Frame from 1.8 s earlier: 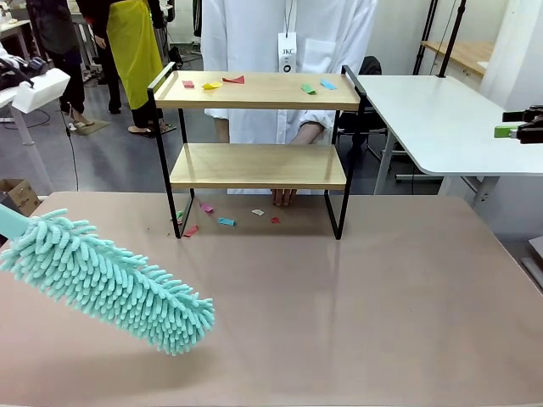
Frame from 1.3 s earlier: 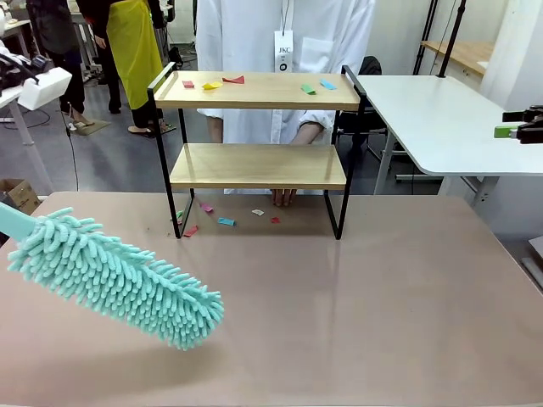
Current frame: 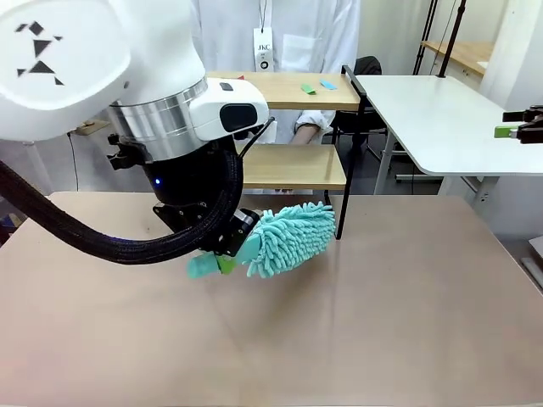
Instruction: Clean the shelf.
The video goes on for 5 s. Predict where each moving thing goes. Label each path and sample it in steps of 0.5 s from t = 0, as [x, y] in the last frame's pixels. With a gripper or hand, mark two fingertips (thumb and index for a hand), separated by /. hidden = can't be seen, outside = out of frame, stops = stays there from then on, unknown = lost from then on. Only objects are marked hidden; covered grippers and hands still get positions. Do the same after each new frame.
turquoise microfiber duster: [271, 242] [277, 245] [293, 248] [298, 244] [303, 240] [309, 236] [311, 239] [319, 242] [314, 242] [301, 239] [273, 232]
robot's left gripper: [229, 267]/[221, 265] [238, 272]/[230, 270] [281, 286]/[273, 286] [311, 287]/[304, 287] [310, 271]/[303, 272] [314, 276]/[307, 277] [313, 285]/[307, 285] [330, 294]/[324, 294] [323, 295]/[317, 295] [310, 289]/[304, 289] [278, 282]/[272, 282]

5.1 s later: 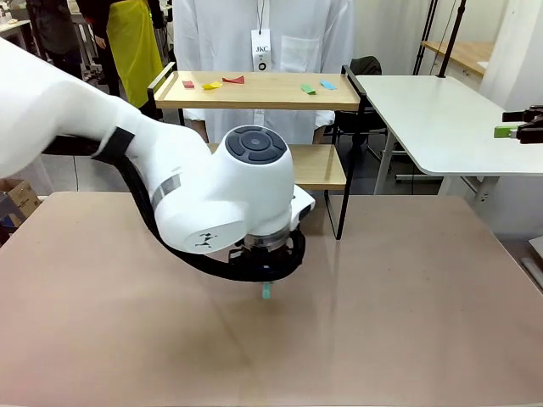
turquoise microfiber duster: [266, 231] [237, 233] [214, 234] [195, 230] [193, 224] [197, 226] [211, 225] [233, 224] [239, 222] [236, 224] [212, 240]
robot's left gripper: [270, 279]/[264, 279] [236, 283]/[230, 283] [206, 285]/[199, 285] [172, 278]/[166, 277] [177, 263]/[171, 263] [176, 268]/[169, 268] [186, 265]/[180, 264] [204, 250]/[198, 248] [219, 265]/[215, 263] [172, 250]/[170, 248] [134, 262]/[133, 259]

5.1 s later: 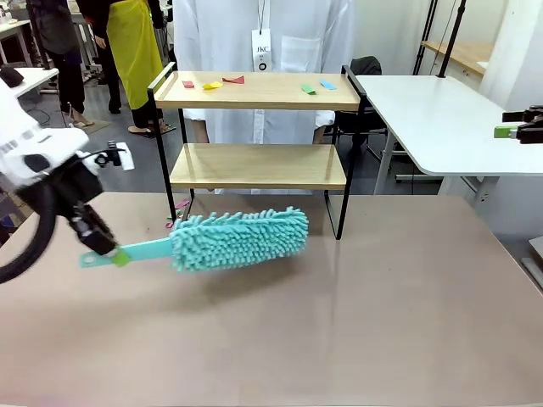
turquoise microfiber duster: [208, 243] [148, 223] [121, 212] [114, 216] [113, 217] [113, 217] [113, 217] [113, 217] [113, 217] [113, 217] [125, 201]
hand on the left: [216, 180]/[211, 191] [216, 180]/[211, 191] [216, 180]/[211, 191] [216, 180]/[211, 191] [216, 180]/[211, 191] [216, 180]/[211, 191] [236, 124]/[231, 135] [255, 50]/[248, 61] [258, 64]/[249, 75] stops
robot's left gripper: [118, 263]/[117, 259] [30, 213]/[31, 208] outside outside outside outside outside outside outside outside outside/[0, 165]

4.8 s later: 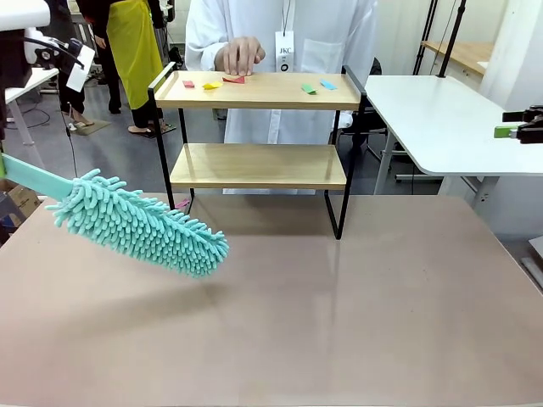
turquoise microfiber duster: [113, 217] [143, 178] [196, 88] hidden hidden hidden [344, 3] [371, 12] [371, 37] [364, 56] [360, 71]
hand on the left: [259, 62]/[249, 75] [257, 62]/[249, 74] outside [222, 176]/[217, 187] [217, 179]/[212, 189] stops
robot's left gripper: outside [6, 140]/[11, 136] [35, 49]/[39, 49] outside outside outside outside [389, 15]/[378, 19] [378, 46]/[369, 49] [371, 82]/[362, 84] [364, 108]/[356, 110]

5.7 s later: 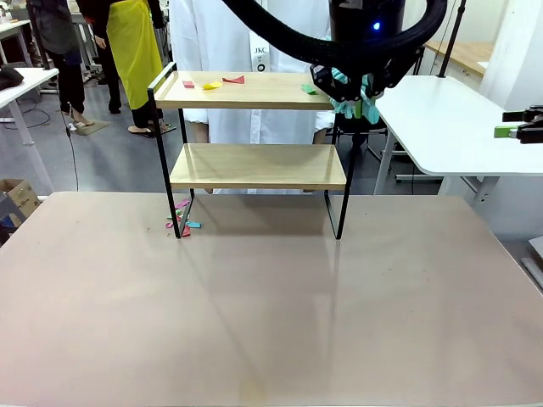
turquoise microfiber duster: [355, 92] [336, 87] [309, 81] [278, 80] [235, 81] [200, 69] [175, 48] [161, 38] [167, 25] [190, 22] [225, 32]
small red paper scrap: [188, 84] [188, 84] [188, 84] [188, 84] [188, 84] [178, 119] [161, 177] [151, 212] stops
yellow paper scrap: [212, 85] [212, 85] [212, 85] [212, 85] [204, 85] [187, 86] [168, 87] [157, 88] stops
twisted red paper scrap: [234, 80] [234, 80] [234, 80] [234, 80] hidden hidden hidden [192, 145] stops
green paper scrap: [308, 89] [306, 89] [296, 88] hidden hidden hidden hidden [146, 196] [154, 207] stops
robot's left gripper: [366, 110]/[358, 112] [344, 103]/[335, 103] [316, 102]/[308, 102] [283, 98]/[276, 97] [236, 105]/[228, 103] [159, 94]/[151, 91] [138, 68]/[129, 63] [155, 55]/[147, 51] [174, 42]/[166, 39] [165, 47]/[157, 45] [158, 65]/[153, 63]

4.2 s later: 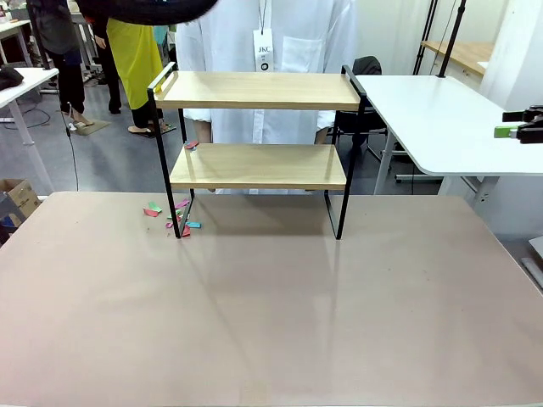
turquoise microfiber duster: [170, 15] [204, 26] [228, 52] [217, 116] [194, 179] [171, 222] [161, 239] [162, 239] [167, 239] [182, 240] [222, 235]
robot's left gripper: [173, 30]/[165, 27] [164, 65]/[158, 63] [149, 73]/[145, 71] [110, 118]/[110, 113] [84, 156]/[87, 150] [58, 194]/[62, 188] [60, 191]/[64, 186] [60, 191]/[64, 186] [59, 191]/[63, 186] [78, 205]/[82, 200] [134, 228]/[136, 223]
robot's right gripper: [504, 118]/[497, 131] [504, 118]/[497, 131] [504, 118]/[497, 131] [504, 118]/[497, 131] [504, 118]/[497, 131] [504, 118]/[497, 131] [504, 118]/[497, 131] [504, 118]/[497, 131] [503, 117]/[496, 130] [489, 95]/[503, 109] [436, 136]/[456, 149]

